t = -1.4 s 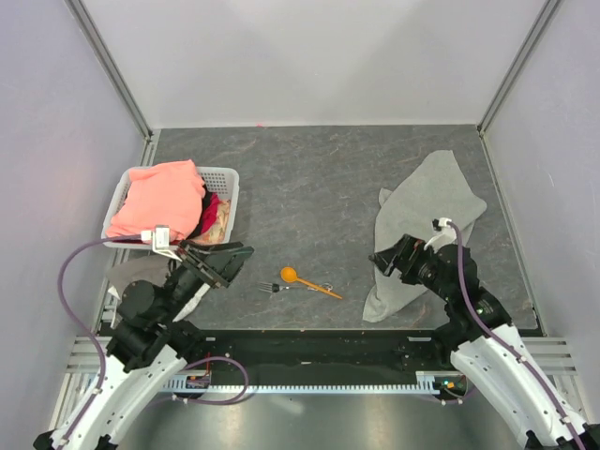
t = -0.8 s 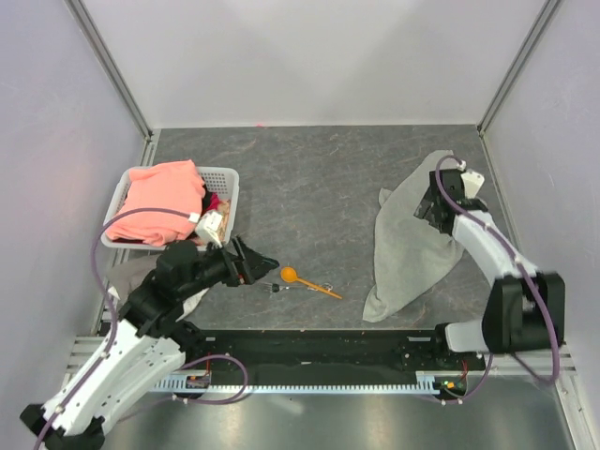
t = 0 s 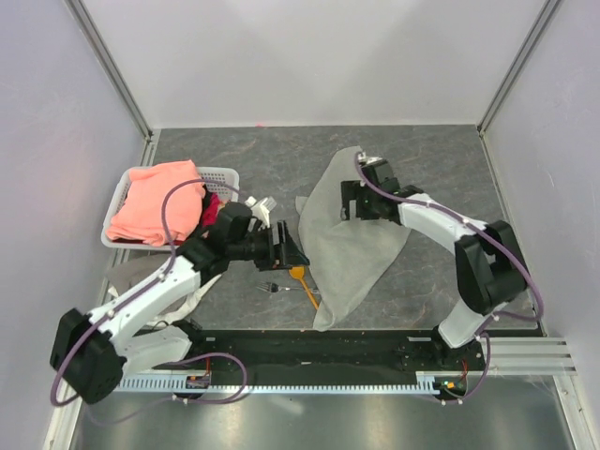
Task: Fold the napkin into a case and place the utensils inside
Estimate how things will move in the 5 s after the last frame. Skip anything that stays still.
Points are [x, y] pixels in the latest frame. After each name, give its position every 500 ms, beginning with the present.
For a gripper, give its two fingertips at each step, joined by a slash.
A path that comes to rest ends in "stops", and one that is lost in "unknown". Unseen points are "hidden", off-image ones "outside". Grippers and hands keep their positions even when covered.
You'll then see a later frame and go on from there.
grey cloth napkin: [350, 234] [350, 234] [350, 234] [350, 234] [366, 219] [380, 204] [361, 162] [342, 121] [369, 184] [373, 203] [371, 212]
robot's left gripper: [292, 265]/[309, 262] [356, 271]/[375, 280] [370, 287]/[376, 291] [371, 288]/[371, 288] [365, 267]/[365, 267] [308, 189]/[308, 189] [303, 122]/[303, 122] [309, 72]/[309, 72] [351, 239]/[359, 243] [346, 204]/[355, 203] [317, 208]/[326, 203]
robot's right gripper: [344, 215]/[371, 213] [391, 202]/[415, 211] [391, 205]/[414, 213] [378, 205]/[400, 214] [396, 202]/[396, 202] [468, 156]/[468, 156] [437, 113]/[437, 113] [432, 82]/[432, 82] [425, 161]/[448, 173] [429, 205]/[453, 219] [392, 213]/[415, 221]

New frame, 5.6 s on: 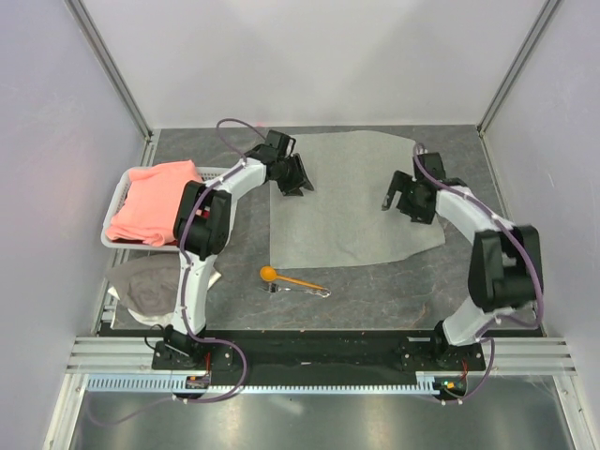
grey cloth napkin: [351, 200] [351, 200] [345, 195] [345, 195] [345, 195] [345, 195] [345, 196] [349, 203] [356, 214] stops
robot's left gripper: [304, 193]/[313, 189] [343, 228]/[352, 227] [336, 228]/[345, 228] [337, 230]/[345, 229] [333, 231]/[338, 230] [331, 228]/[335, 227] [329, 226]/[333, 225] [330, 225]/[334, 224] [332, 228]/[337, 226] [335, 244]/[340, 243] [338, 238]/[343, 238]
robot's right gripper: [385, 208]/[411, 218] [411, 242]/[435, 256] [393, 190]/[415, 202] [407, 206]/[423, 216] [387, 203]/[404, 209] [386, 201]/[398, 204] [394, 203]/[394, 203] [432, 265]/[432, 265] [425, 219]/[450, 235] [417, 156]/[440, 166] [417, 163]/[426, 167]

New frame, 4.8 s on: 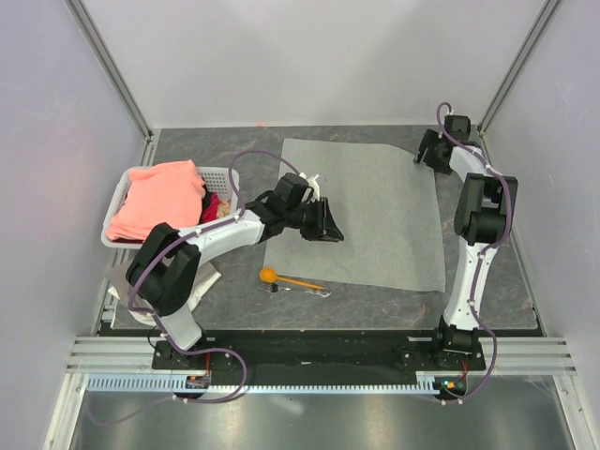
robot's left gripper: [338, 238]/[343, 238] [339, 238]/[343, 238] [337, 240]/[342, 239] [337, 240]/[342, 239] [337, 240]/[342, 239] [337, 240]/[341, 239] [332, 221]/[337, 219] [309, 232]/[316, 229] [283, 248]/[289, 247] [282, 247]/[288, 245] [287, 245]/[293, 243]
robot's right gripper: [416, 162]/[434, 169] [413, 171]/[415, 172] [375, 202]/[390, 206] [399, 169]/[415, 179] [400, 165]/[405, 170] [421, 145]/[421, 145] [427, 141]/[436, 147] [435, 164]/[457, 182] [449, 260]/[459, 271] stops

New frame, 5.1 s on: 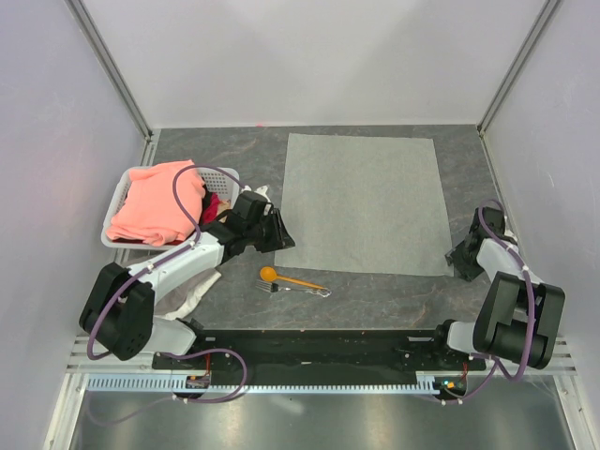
robot's left gripper: [287, 245]/[294, 243] [282, 252]/[294, 249] [281, 252]/[291, 249] [280, 253]/[290, 251] [284, 250]/[293, 249] [282, 250]/[294, 248] [284, 260]/[291, 260] [278, 264]/[288, 264] [280, 264]/[289, 265] [287, 262]/[287, 262] [288, 238]/[288, 238]
robot's right gripper: [450, 265]/[459, 276] [452, 266]/[452, 266] [453, 245]/[453, 245] [445, 259]/[462, 276] [447, 272]/[458, 285] [452, 272]/[452, 272] [449, 256]/[449, 256] [448, 256]/[448, 256] [447, 256]/[447, 256] [447, 257]/[447, 257] [462, 231]/[462, 231]

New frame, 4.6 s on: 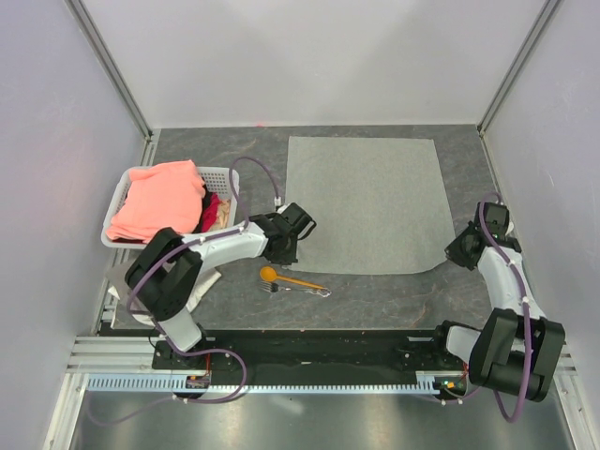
grey cloth napkin: [365, 206] [372, 205] [379, 203] [380, 213] [368, 180] [362, 180] [361, 185] [360, 188] stops
robot's left gripper: [286, 261]/[286, 261] [285, 234]/[285, 234] [251, 158]/[251, 158] [291, 121]/[291, 121] [305, 109]/[305, 109] [296, 128]/[296, 128] [288, 177]/[288, 177] [281, 178]/[281, 178] [278, 193]/[278, 193] [279, 200]/[279, 200] [276, 202]/[276, 202]
robot's right gripper: [448, 256]/[448, 256] [467, 224]/[467, 224] [551, 150]/[551, 150] [500, 128]/[500, 128] [460, 125]/[460, 125] [444, 153]/[444, 153] [434, 198]/[434, 198] [435, 205]/[435, 205] [433, 214]/[433, 214] [431, 223]/[431, 223] [433, 222]/[433, 222]

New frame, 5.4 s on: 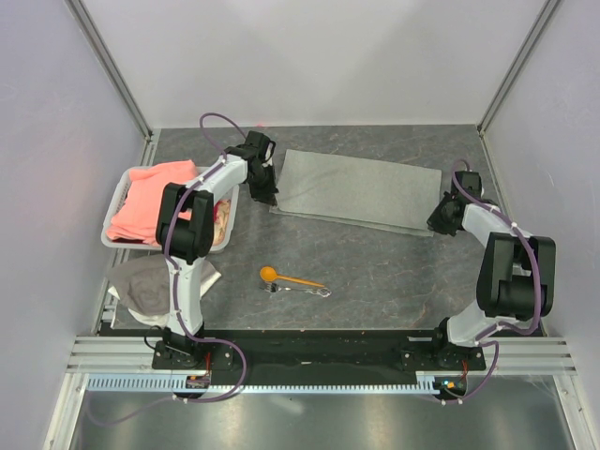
robot's left gripper: [275, 204]/[275, 204] [274, 208]/[274, 208] [274, 209]/[274, 209] [269, 200]/[275, 199] [275, 205]/[277, 205] [272, 212]/[273, 212] [276, 213]/[280, 212] [280, 177]/[280, 177] [284, 172]/[284, 172] [280, 171]/[280, 171] [276, 170]/[279, 168]
robot's right gripper: [431, 228]/[431, 228] [429, 232]/[429, 232] [429, 231]/[429, 231] [428, 220]/[443, 229] [428, 223]/[448, 233] [421, 222]/[426, 224] [419, 218]/[433, 225] [415, 174]/[419, 176] [418, 170]/[422, 173] [419, 169]/[424, 171] [417, 151]/[440, 158]

